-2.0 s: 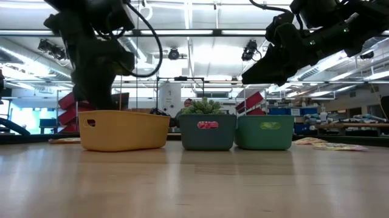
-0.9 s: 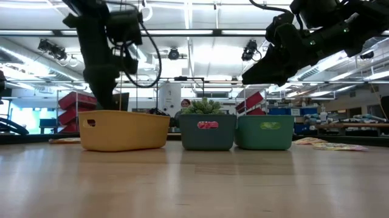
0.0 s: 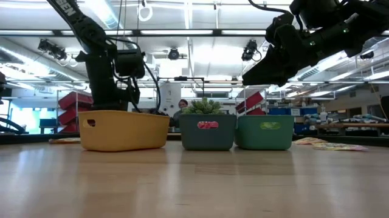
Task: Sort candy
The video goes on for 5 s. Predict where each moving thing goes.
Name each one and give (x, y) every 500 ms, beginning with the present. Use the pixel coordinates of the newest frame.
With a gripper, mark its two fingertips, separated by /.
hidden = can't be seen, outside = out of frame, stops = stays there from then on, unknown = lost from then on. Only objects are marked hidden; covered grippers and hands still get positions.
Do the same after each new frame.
small yellow candy packet: hidden hidden hidden hidden hidden hidden hidden (130, 85) (132, 110) hidden hidden
robot's left gripper: (114, 138)/(113, 142) (115, 137)/(115, 137) (123, 101)/(123, 101) (114, 105)/(113, 105) (116, 133)/(113, 136) (117, 142)/(114, 144) (113, 124)/(113, 124) (123, 83)/(123, 83) (119, 117)/(119, 117) (128, 114)/(120, 115) (82, 97)/(81, 96)
robot's right gripper: (243, 79)/(244, 83) (243, 79)/(244, 83) (243, 79)/(244, 83) (238, 70)/(239, 74) (240, 74)/(241, 78) stops

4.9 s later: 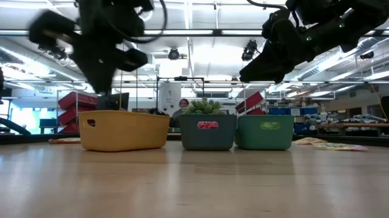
yellow plastic basket: (124, 130) (125, 130) (129, 131) (135, 131) (136, 131) (137, 131) (146, 131) stops
flat yellow candy pouch: (69, 140) (69, 140) (69, 140) (69, 140) (69, 140) (69, 140) (69, 140) (69, 140) (69, 140) (68, 140) (86, 136)
robot's left gripper: (107, 96)/(100, 95) (81, 107)/(81, 107) (112, 111)/(112, 111) (136, 114)/(136, 114) (120, 102)/(120, 102) (108, 131)/(108, 131) (124, 128)/(124, 128) (91, 112)/(91, 112) (64, 130)/(65, 133) (64, 139)/(65, 143) (86, 134)/(87, 134)
robot's right gripper: (240, 75)/(241, 79) (240, 77)/(241, 78) (241, 78)/(241, 79) (242, 79)/(242, 80) stops

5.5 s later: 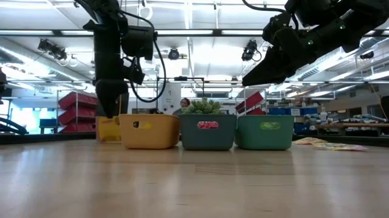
flat yellow candy pouch: (112, 130) (122, 120) (140, 102) (147, 101) (149, 111) (152, 119) (151, 128) stops
robot's left gripper: (109, 117)/(109, 117) (119, 109)/(119, 109) (140, 83)/(140, 83) (149, 70)/(149, 70) (145, 100)/(145, 100) (158, 100)/(158, 98) (174, 103)/(174, 103) (184, 80)/(184, 80) (181, 78)/(181, 78) (181, 79)/(181, 79) (180, 81)/(180, 81)
robot's right gripper: (243, 81)/(244, 84) (243, 82)/(244, 84) (243, 82)/(244, 84) (243, 82)/(244, 84) (244, 82)/(244, 84) (244, 82)/(244, 84) (243, 82)/(244, 85) (254, 103)/(255, 103) (268, 121)/(273, 120) (264, 137)/(270, 136) (263, 130)/(263, 130)

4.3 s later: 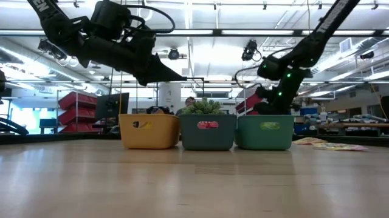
crinkled yellow candy bag: hidden hidden (247, 112) (229, 88) (222, 74) (222, 73) (207, 80) (189, 91) (170, 103) (151, 114) (149, 119)
robot's left gripper: (181, 78)/(181, 78) (180, 80)/(180, 80) (183, 79)/(183, 79) (194, 62)/(193, 68) (205, 60)/(205, 67) (207, 65)/(206, 70) (198, 72)/(197, 72) (162, 84)/(162, 84) (138, 104)/(138, 104) (139, 106)/(135, 110) (139, 94)/(134, 99)
robot's right gripper: (265, 129)/(272, 128) (266, 136)/(268, 136) (250, 110)/(250, 110) (231, 87)/(231, 87) (225, 72)/(225, 72) (223, 69)/(223, 69) (226, 66)/(227, 69) (231, 62)/(234, 68) stops

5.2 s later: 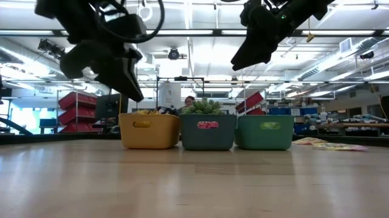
pink and yellow candy packet: (309, 141) (309, 141) (309, 141) (309, 141) (309, 141) (309, 141) (302, 136) (290, 126) (278, 117) (260, 86) (242, 50)
robot's left gripper: (141, 99)/(139, 100) (141, 120)/(141, 120) (146, 116)/(146, 116) (154, 83)/(154, 83) (153, 74)/(153, 74) (153, 73)/(153, 73) (153, 73)/(153, 73) (154, 72)/(154, 72) (159, 63)/(159, 63) (181, 62)/(185, 53) (202, 46)/(209, 33)
robot's right gripper: (232, 63)/(234, 68) (235, 67)/(235, 67) (235, 67)/(235, 68) (234, 74)/(235, 74) (257, 99)/(257, 100) (307, 122)/(315, 121) (314, 135)/(326, 135) (321, 144)/(325, 144) (297, 130)/(297, 130) (265, 87)/(265, 87) (254, 56)/(254, 56)

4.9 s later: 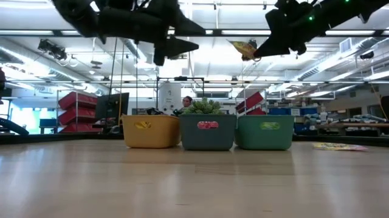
pink and yellow candy packet: (243, 49) (235, 51) (236, 50) (236, 50) (216, 49) (192, 68) (168, 94) (158, 114) (160, 119) (162, 116) hidden
robot's left gripper: (199, 47)/(205, 33) (214, 51)/(222, 38) (219, 47)/(224, 38) (222, 42)/(223, 42) (208, 37)/(208, 36) (173, 51)/(173, 51) (152, 79)/(152, 79) (144, 116)/(144, 115) (147, 116)/(149, 111) (134, 121)/(137, 119) (150, 113)/(151, 112)
robot's right gripper: (255, 56)/(255, 56) (247, 58)/(247, 58) (246, 55)/(246, 55) (245, 55)/(245, 55) (245, 56)/(250, 58) (248, 59)/(254, 60) stops

